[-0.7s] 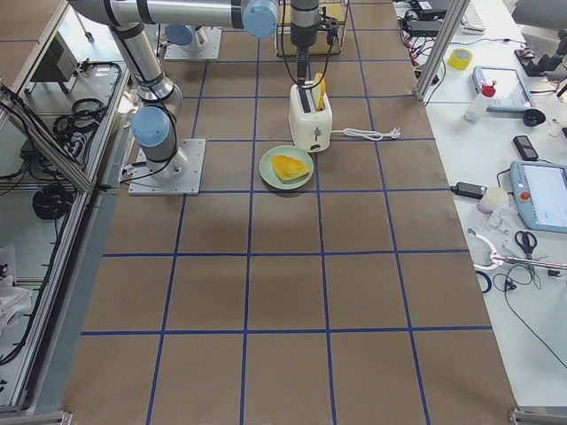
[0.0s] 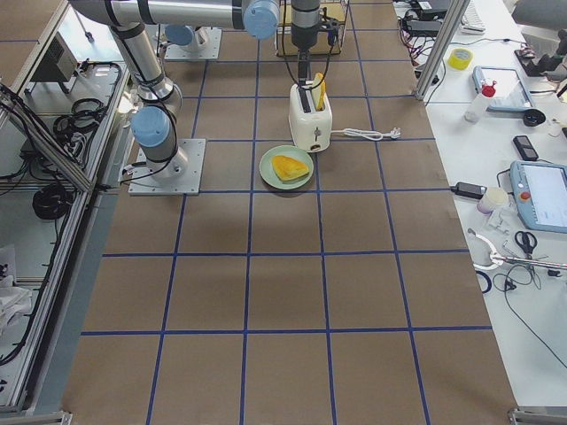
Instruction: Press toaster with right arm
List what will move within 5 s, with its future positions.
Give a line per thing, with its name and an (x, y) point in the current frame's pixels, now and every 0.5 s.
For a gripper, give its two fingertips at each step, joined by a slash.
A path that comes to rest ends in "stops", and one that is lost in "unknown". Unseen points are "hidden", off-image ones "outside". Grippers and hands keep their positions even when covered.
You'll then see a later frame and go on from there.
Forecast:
robot gripper: (302, 82)/(304, 82) (302, 83)/(304, 83) (302, 84)/(304, 84) (303, 85)/(304, 85) (306, 84)/(307, 84) (309, 85)/(311, 85) (312, 97)/(314, 97) (313, 109)/(315, 109) (312, 119)/(314, 119) (311, 129)/(313, 129) (311, 134)/(314, 134)

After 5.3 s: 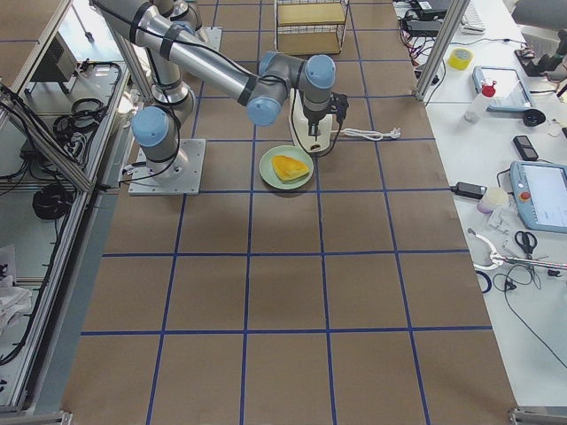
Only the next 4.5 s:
robot gripper: (312, 135)/(315, 135) (313, 138)/(315, 138) (314, 141)/(316, 141) (314, 144)/(317, 144) (314, 145)/(317, 145) (314, 144)/(316, 144) (313, 138)/(315, 138) (311, 130)/(314, 130) (310, 108)/(312, 108) (308, 85)/(310, 85)

